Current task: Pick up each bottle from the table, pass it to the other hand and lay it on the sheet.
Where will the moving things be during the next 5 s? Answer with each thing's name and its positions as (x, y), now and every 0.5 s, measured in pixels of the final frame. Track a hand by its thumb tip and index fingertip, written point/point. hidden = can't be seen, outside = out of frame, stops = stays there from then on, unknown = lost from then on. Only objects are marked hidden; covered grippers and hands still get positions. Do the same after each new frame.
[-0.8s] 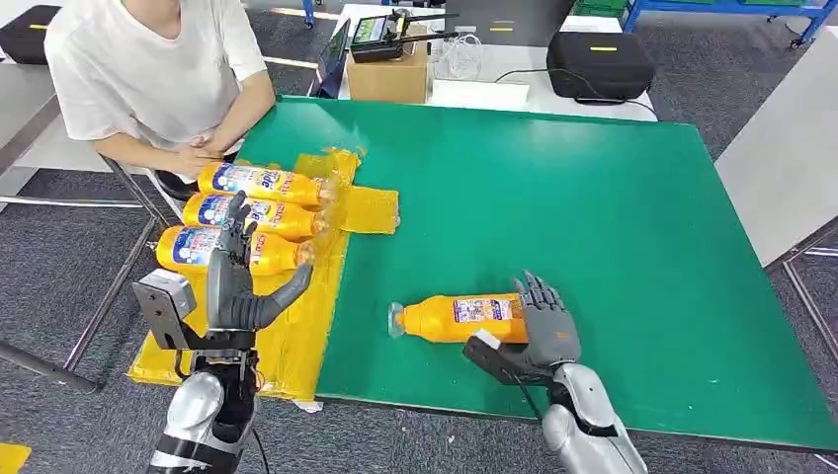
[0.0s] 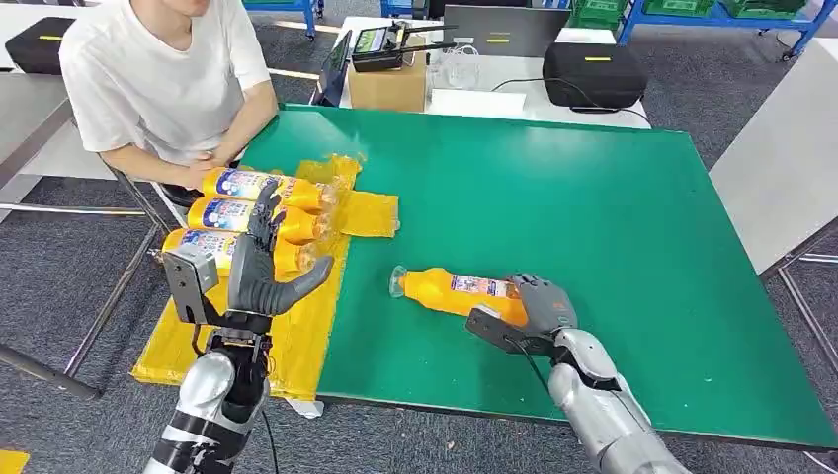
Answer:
orange detergent bottle: (466, 295) (446, 283) (511, 236) (390, 269) (350, 287) (331, 292) (317, 277) (303, 263) (288, 247) (275, 256) (287, 294)
left robot hand: (327, 259)/(274, 182) (339, 276)/(288, 202) (377, 346)/(348, 257) (388, 367)/(365, 277) (391, 337)/(357, 257) (379, 317)/(350, 235) (360, 297)/(322, 231) (342, 278)/(293, 228) (319, 263)/(265, 221) (293, 284)/(263, 228) (291, 320)/(292, 265)
right robot hand: (498, 321)/(508, 278) (483, 327)/(488, 280) (498, 295)/(549, 246) (417, 323)/(442, 261) (386, 344)/(405, 274) (376, 351)/(393, 280) (404, 350)/(416, 273) (431, 349)/(439, 266) (456, 350)/(462, 263) (471, 356)/(481, 272) (482, 355)/(492, 273)

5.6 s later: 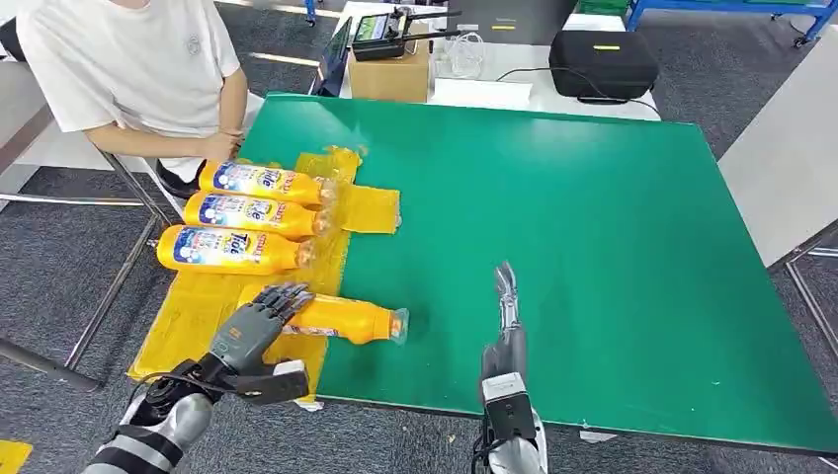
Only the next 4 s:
orange detergent bottle: (319, 317) (319, 325) (323, 356) (322, 345) stops
left robot hand: (293, 344)/(312, 295) (283, 356)/(316, 317) (316, 388)/(312, 274) (307, 311)/(257, 194) (288, 273)/(221, 173) (269, 251)/(184, 183) (255, 235)/(173, 173) (259, 254)/(178, 187) (262, 273)/(184, 200)
right robot hand: (488, 348)/(499, 268) (491, 339)/(503, 262) (486, 338)/(498, 259) (498, 354)/(533, 259) (524, 361)/(603, 255) (539, 315)/(675, 255) (534, 282)/(672, 245) (558, 299)/(710, 268) (583, 316)/(748, 290)
human hand on the left: (233, 132)/(244, 140) (236, 136)/(245, 145) (234, 136)/(244, 145) (237, 130)/(248, 137) (250, 114)/(262, 116) (290, 72)/(307, 63) (299, 80)/(316, 79) (271, 92)/(285, 92) (243, 104)/(254, 105)

